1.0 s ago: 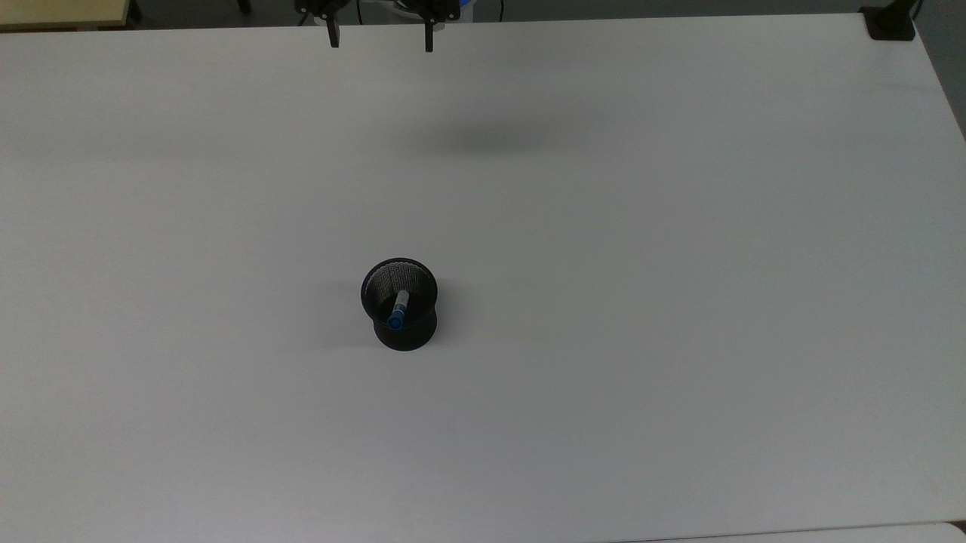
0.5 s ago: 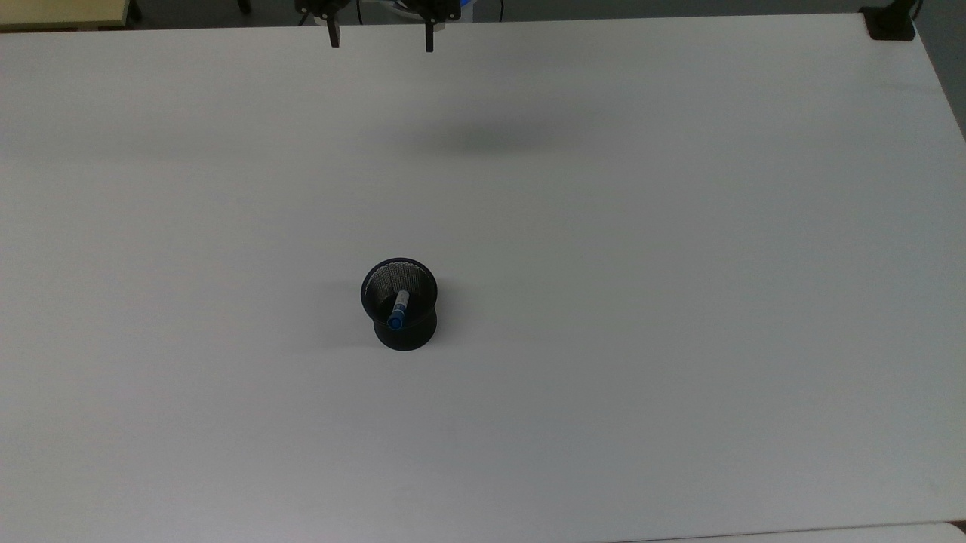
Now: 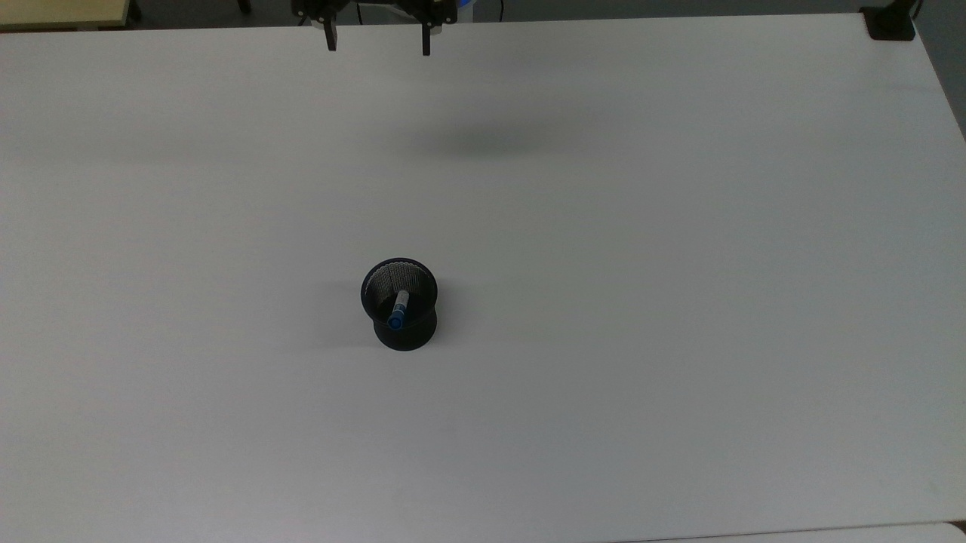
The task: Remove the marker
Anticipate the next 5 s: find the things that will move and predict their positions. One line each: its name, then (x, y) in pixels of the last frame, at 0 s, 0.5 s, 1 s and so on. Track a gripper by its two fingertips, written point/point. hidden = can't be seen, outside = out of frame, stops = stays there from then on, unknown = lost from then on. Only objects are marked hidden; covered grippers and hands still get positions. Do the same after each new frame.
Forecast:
blue and white marker: (400, 308) (400, 308) (400, 308) (400, 308) (396, 306) (389, 292) (416, 257) (488, 238) (527, 255) (517, 265) (518, 268)
gripper: (337, 47)/(422, 51) (343, 157)/(429, 160) (356, 275)/(439, 276) (371, 325)/(429, 325) (393, 333)/(408, 333) (378, 325)/(394, 326) (377, 272)/(396, 273) (498, 260)/(514, 260) (525, 286)/(540, 285) (516, 296)/(539, 294) (479, 282)/(538, 282)

